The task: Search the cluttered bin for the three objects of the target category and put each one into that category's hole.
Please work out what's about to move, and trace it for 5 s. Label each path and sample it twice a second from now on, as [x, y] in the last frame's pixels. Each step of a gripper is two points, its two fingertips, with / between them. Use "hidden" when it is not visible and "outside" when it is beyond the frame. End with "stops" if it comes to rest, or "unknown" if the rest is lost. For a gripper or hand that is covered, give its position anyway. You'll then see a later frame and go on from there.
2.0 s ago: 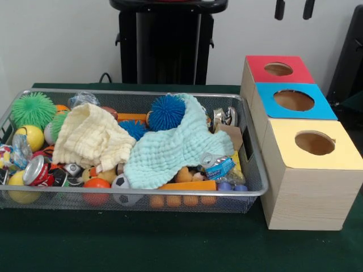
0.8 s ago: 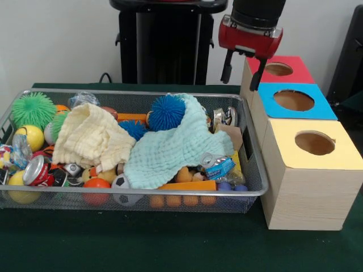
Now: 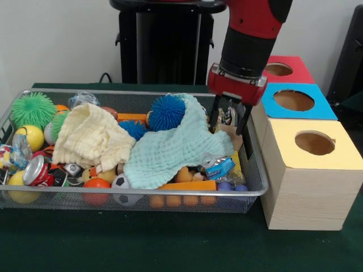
mint green cloth: [175, 145] [174, 146] [173, 147] [174, 148] [175, 153] [175, 153] [172, 150] [149, 138] [118, 142] [126, 148] [127, 152]
crushed plastic bottle with blue label: [220, 168] [220, 168] [220, 168] [220, 169] [225, 171] [223, 173] [220, 172] [225, 175] stops
large blue spiky ball: [167, 114] [167, 114] [166, 114] [170, 116] [173, 118] stops
gripper: [233, 131]/[213, 126] [214, 141]/[196, 134] [210, 143]/[191, 136] [220, 154]/[201, 147] [217, 166]/[213, 164] [214, 166]/[214, 166] [199, 150]/[199, 150] [116, 119]/[116, 119] [82, 125]/[82, 125] [99, 139]/[99, 139] [111, 147]/[110, 147]

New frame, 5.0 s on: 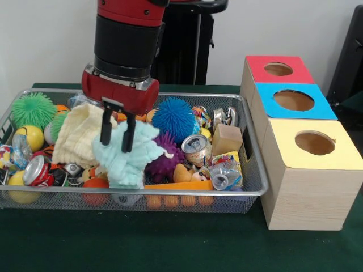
mint green cloth: [127, 152] [122, 175] stops
gripper: [111, 147]/[110, 147] [125, 154]/[101, 146] [135, 153]/[111, 145] [206, 137]/[183, 132] [234, 135]/[211, 131] [225, 167]/[203, 164] [226, 180]/[205, 177] [239, 178]/[217, 174] [241, 175]/[219, 171] [243, 164]/[221, 161] [251, 152]/[230, 149]

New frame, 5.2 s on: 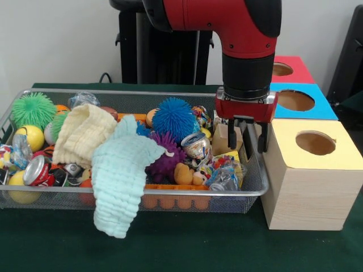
crushed gold and silver can: [196, 147] [196, 147] [196, 147] [196, 147] [196, 147] [196, 147] [194, 148] [191, 151] [195, 150] [200, 152] [202, 154]
gripper: [254, 152]/[233, 149] [254, 152]/[233, 149] [254, 143]/[232, 140] [252, 136]/[229, 133] [252, 123]/[231, 119] [237, 124]/[217, 117] [200, 136]/[182, 127] [190, 141]/[172, 132] [200, 150]/[182, 142] [211, 156]/[193, 148] [213, 158]/[195, 150]

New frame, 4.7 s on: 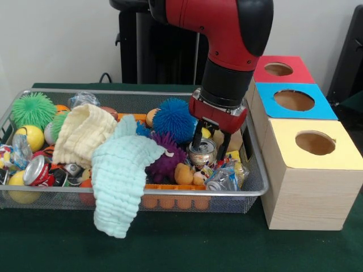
gripper: [213, 157]/[195, 149] [213, 159]/[195, 150] [209, 160]/[199, 155] [214, 167]/[214, 167] [213, 167]/[213, 167] [211, 167]/[210, 166] [213, 168]/[195, 159] [213, 168]/[195, 160] [216, 168]/[198, 160] [215, 171]/[195, 164] [214, 172]/[194, 166]

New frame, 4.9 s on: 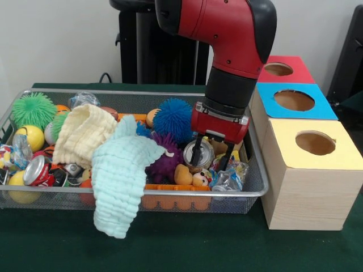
crushed plastic bottle with blue label: [227, 180] [227, 180] [229, 180] [234, 179] [241, 177] [241, 178] [241, 179] [241, 180] [240, 180] [240, 179] [243, 174]
gripper: [214, 172]/[194, 166] [214, 173]/[194, 169] [215, 174]/[195, 169] [224, 170]/[205, 163] [237, 168]/[218, 159] [236, 169]/[218, 160] [235, 171]/[216, 162] [235, 175]/[216, 167] [235, 172]/[216, 165] [235, 172]/[216, 165] [244, 164]/[224, 157]

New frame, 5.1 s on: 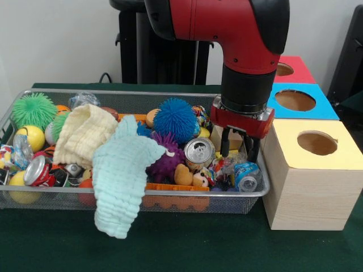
crushed plastic bottle with blue label: [244, 173] [247, 173] [249, 174] [247, 176] [244, 177] [229, 178] [232, 178] [233, 178] [241, 176] stops
small orange plush toy: [190, 176] [190, 176] [190, 176] [190, 176] [190, 176] [190, 176] [190, 176] [190, 177] [202, 177] stops
gripper: [244, 163]/[224, 157] [248, 164]/[228, 158] [251, 166]/[230, 160] [248, 168]/[227, 162] [245, 169]/[224, 163] [214, 168]/[194, 161] [175, 166]/[155, 159] [185, 175]/[165, 168] [221, 182]/[201, 178] [225, 182]/[204, 177] [225, 183]/[204, 179]

